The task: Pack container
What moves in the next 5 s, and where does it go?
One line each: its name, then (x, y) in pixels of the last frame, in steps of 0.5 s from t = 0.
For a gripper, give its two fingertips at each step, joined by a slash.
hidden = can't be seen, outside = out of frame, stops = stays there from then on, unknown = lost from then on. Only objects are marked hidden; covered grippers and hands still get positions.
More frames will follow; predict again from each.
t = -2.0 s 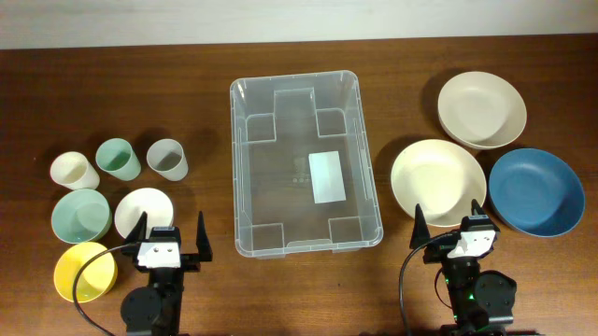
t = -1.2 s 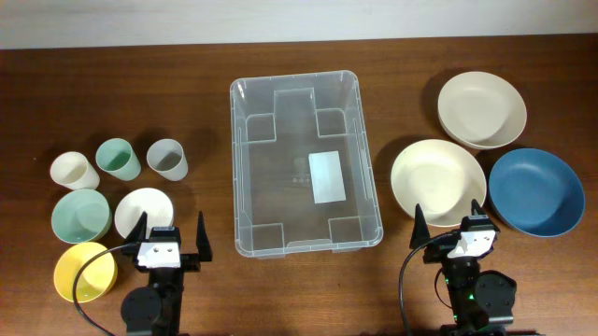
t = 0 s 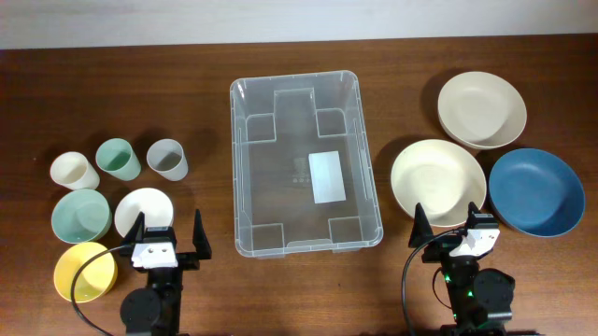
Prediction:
large beige bowl: (482, 110) (482, 110) (482, 110) (482, 110) (482, 110) (477, 109) (466, 107) (461, 104) (459, 93) (431, 81) (296, 121)
robot's left gripper: (141, 213)/(194, 210) (129, 191)/(185, 186) (129, 167)/(185, 163) (130, 161)/(186, 157) (135, 162)/(189, 158) (134, 160)/(188, 156) stops
robot's right gripper: (419, 205)/(466, 205) (432, 177)/(482, 183) (519, 103)/(565, 126) (521, 99)/(558, 120) (505, 115)/(537, 133) (489, 114)/(508, 123) (497, 118)/(498, 118) (498, 117)/(498, 117) (486, 109)/(486, 109) (481, 65)/(481, 65) (331, 106)/(331, 106)

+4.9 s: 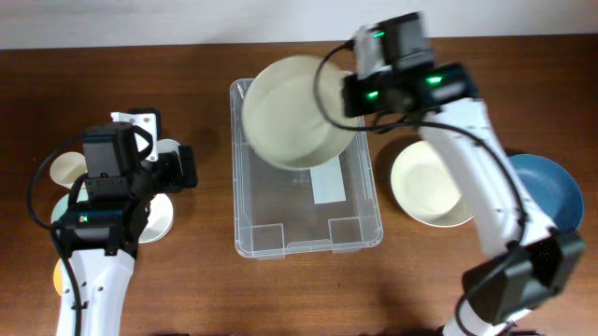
large beige bowl: (300, 113) (295, 136) (302, 147) (306, 153) stops
large blue bowl: (534, 198) (534, 198) (534, 198) (534, 198) (534, 198) (534, 198) (534, 195) (531, 194) (537, 178) (454, 117) (341, 112)
robot's right gripper: (341, 97)/(341, 97) (333, 117)/(333, 117) (333, 102)/(356, 99) (563, 124)/(596, 166) (569, 204)/(586, 251) (537, 217)/(548, 253) (543, 229)/(546, 238) (539, 233)/(542, 241) (538, 228)/(538, 228) (527, 109)/(527, 109) (354, 118)/(354, 118)

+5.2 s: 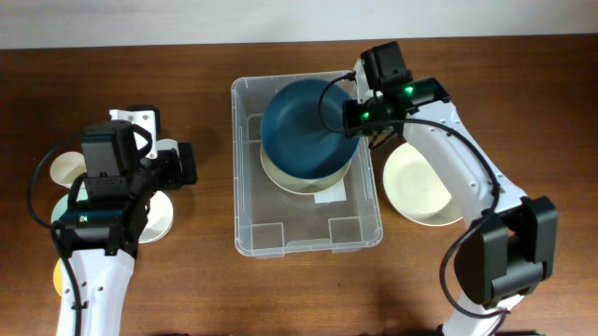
large blue bowl: (310, 129) (307, 149) (306, 154) stops
large cream bowl: (431, 182) (431, 182) (431, 182) (431, 182) (428, 181) (436, 153) (362, 110) (327, 113) (316, 134) (307, 150) (307, 150)
robot's left gripper: (132, 152)/(187, 148) (132, 152)/(187, 148) (132, 152)/(187, 148) (132, 151)/(187, 147) (132, 151)/(187, 147) (132, 151)/(187, 147) (132, 151)/(187, 147) (132, 151)/(187, 147) (132, 151)/(187, 147) (134, 160)/(188, 156) (142, 117)/(192, 114)
robot's right gripper: (350, 124)/(350, 124) (400, 89)/(421, 93) (522, 170)/(541, 187) (462, 184)/(489, 209) (455, 198)/(463, 206) (457, 197)/(457, 197) (415, 93)/(415, 93) (351, 125)/(356, 125) (401, 98)/(450, 105) (496, 133)/(550, 158) (468, 203)/(517, 231)

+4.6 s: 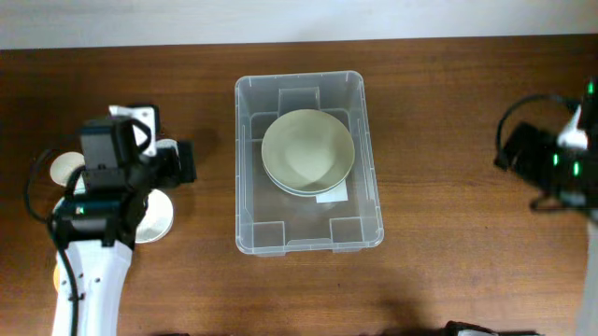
grey cup: (167, 160) (167, 160) (169, 159) (173, 153) (168, 137) hidden hidden hidden (334, 209) stops
robot's left gripper: (132, 154)/(187, 150) (155, 127)/(202, 123) (175, 155)/(214, 152) (193, 153)/(193, 153) (192, 119)/(193, 119) (333, 175)/(333, 175) (348, 212)/(349, 213) (344, 211)/(353, 218) (262, 111)/(294, 126) (92, 116)/(132, 107) (118, 152)/(151, 144)
robot's right gripper: (504, 149)/(560, 178) (468, 199)/(517, 227) stops

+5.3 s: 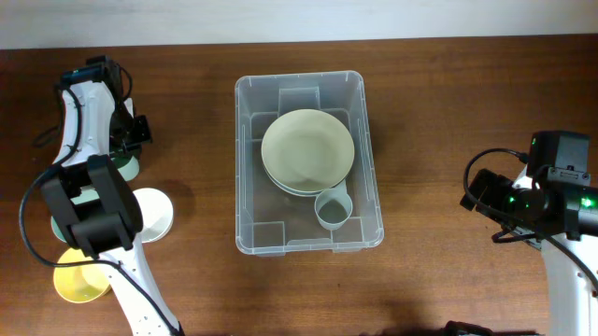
green cup: (118, 160) (145, 150) (275, 142) (324, 188) (332, 201) (334, 205) stops
robot's left gripper: (137, 157)/(137, 157) (149, 131)/(149, 131) (300, 144)/(301, 144) (345, 188)/(345, 188) (346, 195)/(353, 196) (292, 173)/(329, 177) (52, 150)/(92, 112) (63, 174)/(96, 143) (86, 167)/(99, 156) (90, 159)/(90, 158) (205, 97)/(206, 97)

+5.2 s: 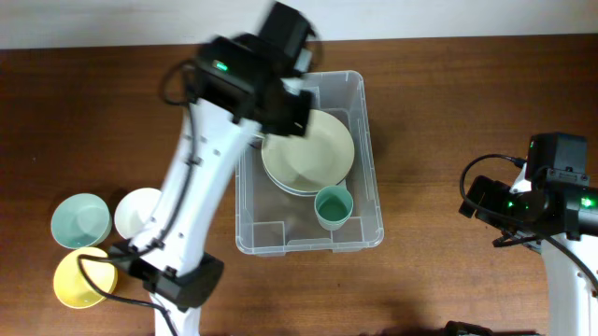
cream cup: hidden hidden (329, 187) (331, 193) (334, 203) stops
small yellow bowl: (85, 277) (85, 277) (85, 277) (85, 277) (85, 277) (85, 277) (85, 277) (85, 277) (85, 277) (85, 277) (90, 266)
robot's left gripper: (288, 122)/(288, 122) (333, 181)/(334, 181) (341, 195)/(342, 195) (332, 187)/(356, 201) (318, 181)/(347, 197) (91, 161)/(142, 137) (61, 297)/(86, 247) (79, 326)/(94, 277) (81, 321)/(91, 276) (83, 312)/(90, 281) (88, 296)/(88, 296)

